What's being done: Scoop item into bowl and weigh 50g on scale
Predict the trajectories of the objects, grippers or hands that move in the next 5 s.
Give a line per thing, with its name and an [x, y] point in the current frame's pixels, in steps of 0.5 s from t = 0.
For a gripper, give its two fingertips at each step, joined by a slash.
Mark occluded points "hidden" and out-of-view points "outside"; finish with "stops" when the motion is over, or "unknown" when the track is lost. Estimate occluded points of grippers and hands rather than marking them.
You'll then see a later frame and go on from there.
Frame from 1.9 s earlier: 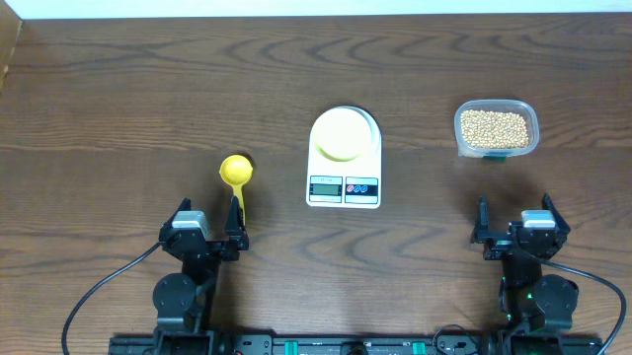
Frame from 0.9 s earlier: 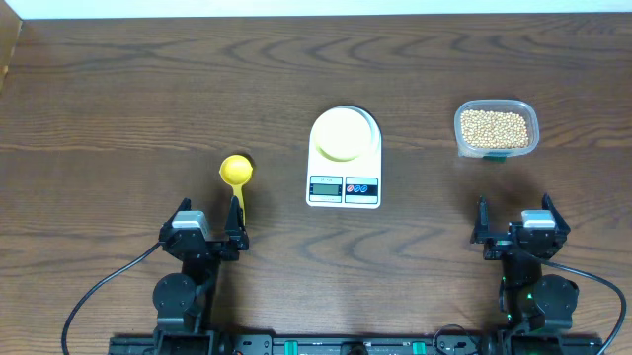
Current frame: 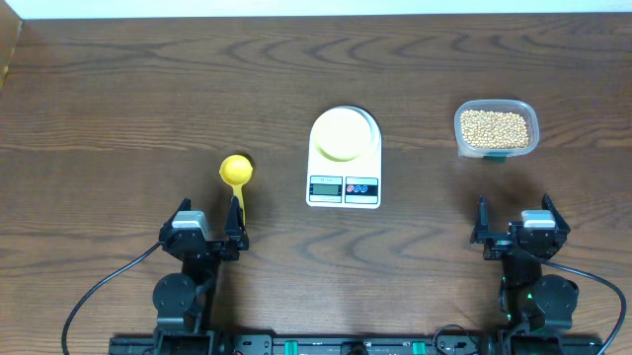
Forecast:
robot's left gripper: [191, 200]/[235, 200] [191, 200]/[235, 200] [191, 200]/[235, 200] [191, 200]/[235, 200] [191, 200]/[235, 200] [191, 200]/[235, 200] [191, 200]/[235, 200] [191, 200]/[235, 200] [191, 200]/[235, 200] [191, 202]/[235, 201] [185, 185]/[231, 184]

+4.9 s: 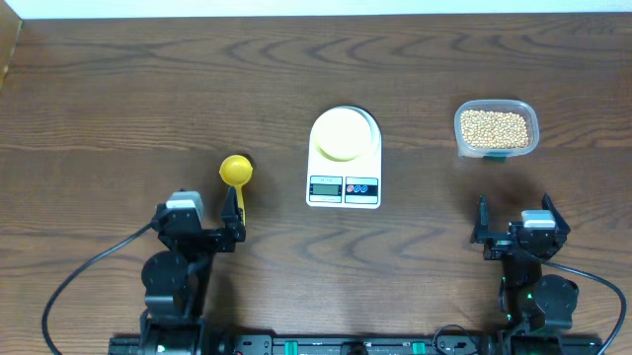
robot's left gripper: [186, 190]/[232, 188] [178, 169]/[226, 167] [171, 160]/[221, 157] [147, 142]/[201, 136] [117, 103]/[169, 93] [142, 117]/[187, 108] [158, 131]/[199, 122] [183, 141]/[221, 134] [188, 153]/[225, 146] [202, 160]/[238, 155] [201, 167]/[238, 162]

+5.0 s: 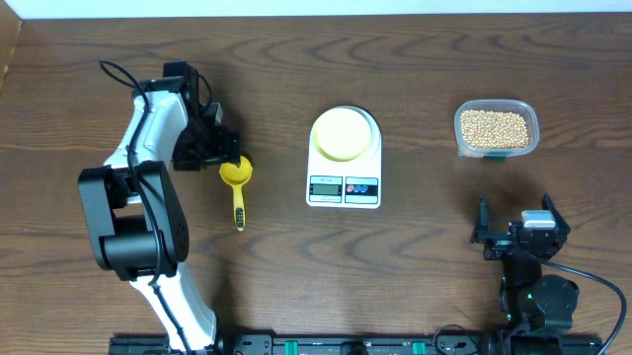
robot's left gripper: [201, 167]/[238, 162] [202, 165]/[238, 161] [202, 164]/[238, 160] [205, 178]/[241, 174] [205, 175]/[241, 171] [205, 175]/[241, 171] [205, 175]/[241, 171] [205, 175]/[241, 171] [208, 174]/[237, 171] [211, 174]/[234, 171] [215, 173]/[230, 172]

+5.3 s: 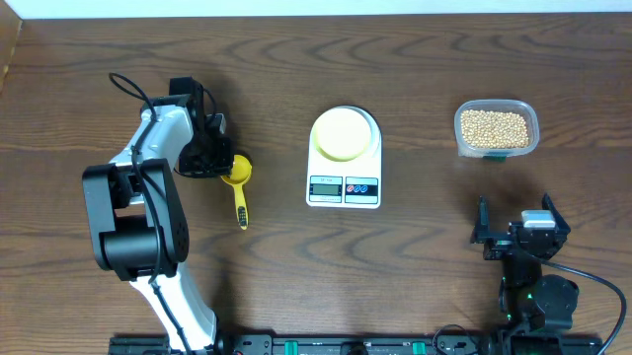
yellow measuring scoop: [237, 181] [239, 180] [240, 179] [240, 178] [240, 178] [238, 174] [229, 152] [221, 139] [221, 135] [220, 116] [214, 82]
robot's left gripper: [217, 173]/[229, 172] [220, 173]/[225, 172] [222, 173]/[223, 172] [222, 173]/[223, 172] [222, 173]/[223, 173] [221, 170]/[222, 169] [207, 139]/[208, 139] [198, 127]/[200, 127] [198, 127]/[200, 127] [195, 108]/[197, 108] [190, 83]/[191, 82]

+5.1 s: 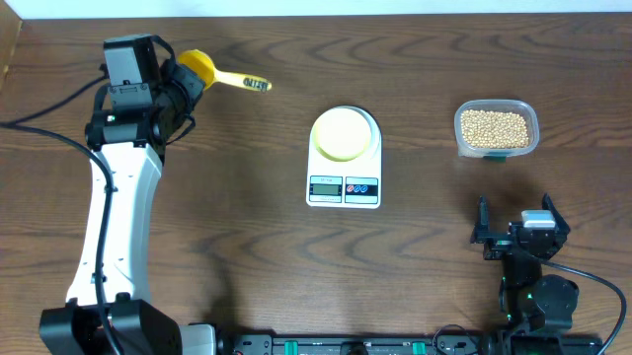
yellow measuring scoop: [212, 74] [227, 70] [242, 66] [254, 63] stops
robot's left gripper: [190, 83]/[191, 81] [205, 79]/[205, 77] [234, 78]/[234, 77] stops

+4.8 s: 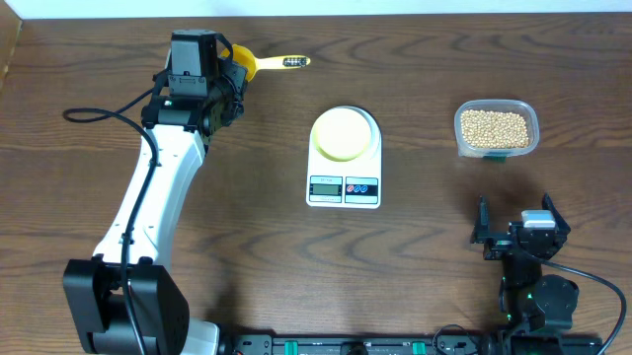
robot's right gripper: [483, 197]/[541, 197] [483, 197]/[541, 197] [489, 189]/[551, 190] [516, 180]/[585, 189] [531, 163]/[602, 175] [531, 74]/[604, 73] [496, 7]/outside outside outside [380, 23]/[392, 11] [360, 32]/[371, 16]

